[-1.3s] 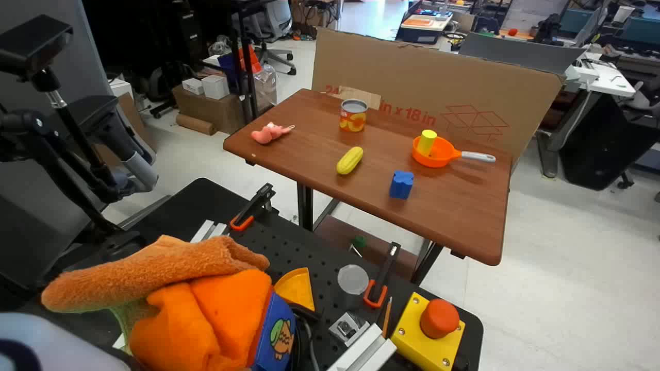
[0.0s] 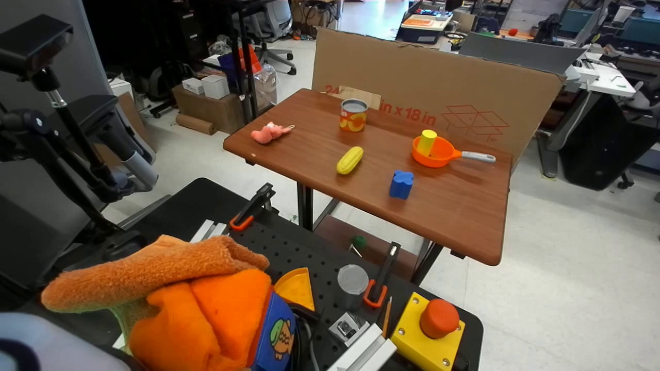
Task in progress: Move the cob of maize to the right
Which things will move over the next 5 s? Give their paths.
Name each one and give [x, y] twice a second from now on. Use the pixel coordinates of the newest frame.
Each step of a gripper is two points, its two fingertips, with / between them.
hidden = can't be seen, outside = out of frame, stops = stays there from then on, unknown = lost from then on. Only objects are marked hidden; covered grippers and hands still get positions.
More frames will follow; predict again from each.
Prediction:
yellow corn cob: [350, 160] [350, 160] [350, 160] [350, 160] [350, 161] [352, 162] [366, 146] [405, 103] [466, 130] [527, 157] [522, 171]
gripper: [454, 8]/outside [413, 76]/[382, 55] [393, 116]/[367, 97] [380, 152]/[355, 135] [373, 171]/[345, 157] [366, 175]/[344, 166] [368, 155]/[356, 152] [426, 87]/[409, 85] [541, 86]/[514, 87] [561, 157]/[535, 158] [532, 176]/[511, 175]

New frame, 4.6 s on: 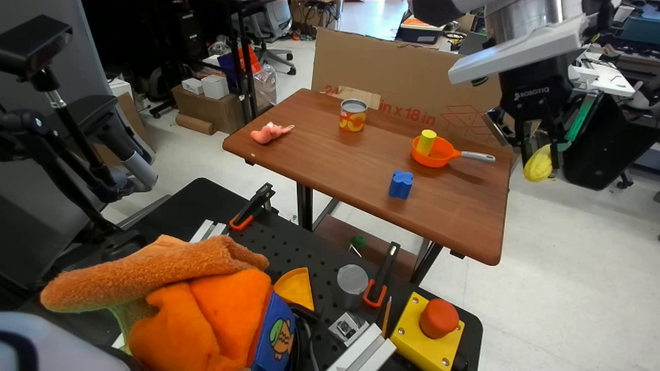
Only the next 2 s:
yellow corn cob: [539, 163] [518, 173] [494, 195] [483, 206] [479, 205]
gripper: [558, 167]/[533, 167] [528, 175]/[508, 173] [511, 204]/[493, 199] [488, 209]/[465, 204] [484, 184]/[436, 175]

